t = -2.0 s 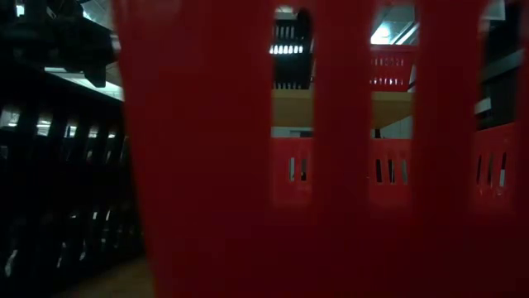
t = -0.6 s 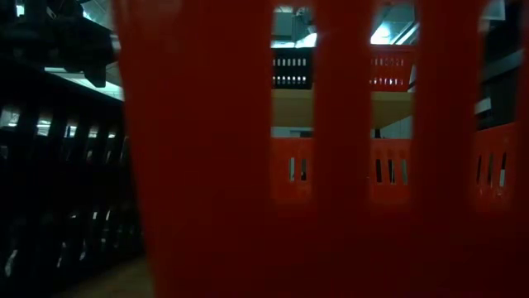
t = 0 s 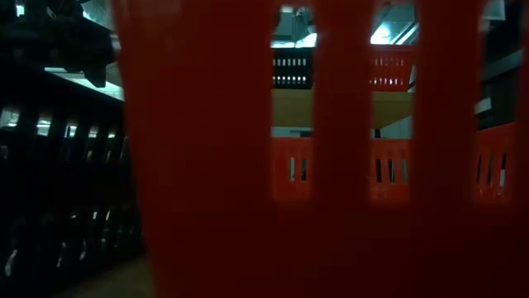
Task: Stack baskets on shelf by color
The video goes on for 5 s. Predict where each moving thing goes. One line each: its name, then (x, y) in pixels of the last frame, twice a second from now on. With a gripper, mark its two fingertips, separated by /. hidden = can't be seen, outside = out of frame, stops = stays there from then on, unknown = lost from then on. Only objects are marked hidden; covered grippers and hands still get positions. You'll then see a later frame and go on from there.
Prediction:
black plastic basket: (70, 178) (70, 178) (72, 176) (71, 115) hidden hidden hidden (274, 38) (278, 57) (280, 64) (280, 65)
right gripper: outside (107, 93)/(169, 74) (169, 135)/(195, 132) (168, 66)/(180, 66) outside outside outside (299, 33)/(307, 33) (297, 54)/(305, 54) outside outside

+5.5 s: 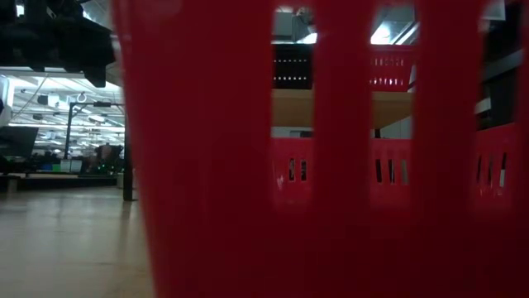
red plastic basket: (326, 153) (343, 151) (359, 150) (307, 149) hidden hidden hidden hidden hidden hidden (373, 22)
right gripper: outside outside (455, 83)/(467, 83) (462, 63)/(474, 63) outside outside outside outside outside outside (388, 12)/(394, 10)

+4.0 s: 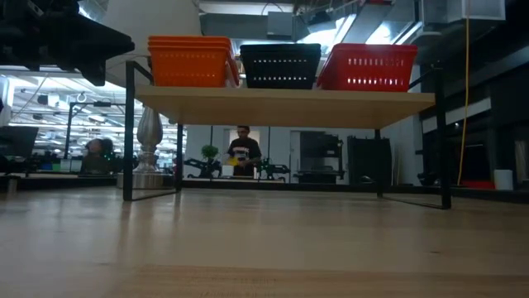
red plastic basket: hidden hidden (373, 22) (374, 27) (372, 29) (369, 61) stops
right gripper: outside outside (388, 12)/(394, 10) (388, 20)/(394, 17) (385, 25)/(391, 22) (378, 54)/(384, 52) (376, 57)/(383, 55) (376, 54)/(388, 53) (379, 51)/(399, 50) (398, 57)/(420, 59) (420, 66)/(443, 70)

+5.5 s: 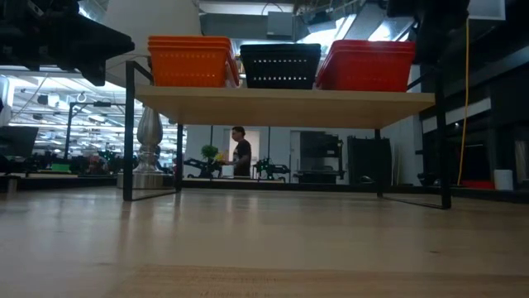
red plastic basket: (367, 63) (367, 63) (384, 55) (414, 39) (429, 43) (436, 48) (441, 51) (427, 48) (408, 44) (393, 42) (389, 42)
stack of red plastic baskets: (365, 69) (365, 69) (379, 60) (379, 50) (382, 49) (383, 50) (383, 50) (377, 49) (371, 48) (364, 47) (359, 47)
right gripper: (412, 66)/(430, 68) (416, 63)/(430, 60) (420, 52)/(430, 50) (440, 46)/(448, 48) (452, 53)/(459, 55) (454, 55)/(461, 56) (456, 55)/(463, 56) (444, 52)/(450, 53) (428, 48)/(435, 49) (415, 45)/(422, 46) (410, 45)/(417, 46)

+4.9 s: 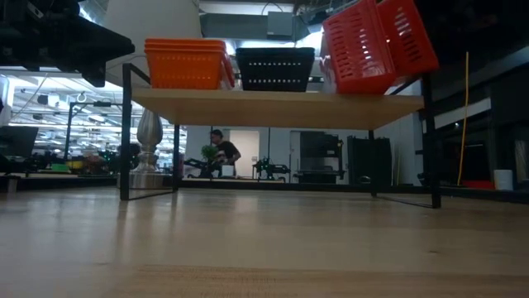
red plastic basket: (390, 42) (384, 42) (384, 42) (384, 42) (384, 42) (384, 42) (385, 43) (386, 45) (383, 51) (381, 57) (381, 59)
stack of red plastic baskets: (360, 47) (355, 48) (355, 48) (355, 48) (355, 48) (355, 48) (359, 49) (365, 50) (373, 57) (378, 63) (379, 65)
left gripper: (100, 86)/(134, 48) (100, 86)/(134, 48) (100, 81)/(132, 39) (101, 51)/(125, 1) (106, 18)/(128, 0) (255, 9)/(304, 2) (260, 17)/(313, 10) (269, 29)/(329, 25) (274, 43)/(334, 42) (275, 45)/(335, 47) outside
right gripper: (412, 45)/(418, 46) (406, 44)/(412, 46) (406, 44)/(412, 46) (406, 44)/(412, 46) (406, 44)/(412, 46) (406, 44)/(412, 46) (403, 43)/(409, 44) (398, 41)/(404, 42) (380, 36)/(388, 38) (363, 38)/(382, 38) (387, 32)/(409, 35)

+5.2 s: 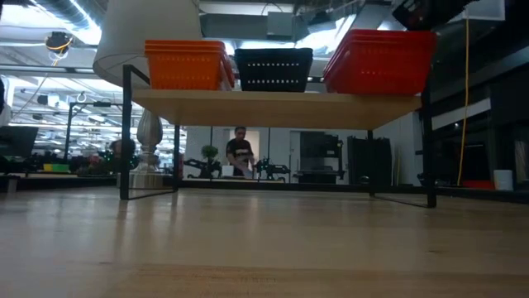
red plastic basket: (381, 59) (368, 62) (360, 65) stops
stack of red plastic baskets: (379, 65) (366, 68) (359, 70) stops
right gripper: (407, 27)/(427, 31) (393, 51)/(405, 52) (385, 65)/(392, 64) outside (451, 23)/(456, 23) (379, 55)/(384, 57) (364, 46)/(369, 48) (358, 43)/(363, 45) (361, 51)/(367, 53) (376, 60)/(383, 60) (379, 61)/(386, 61)

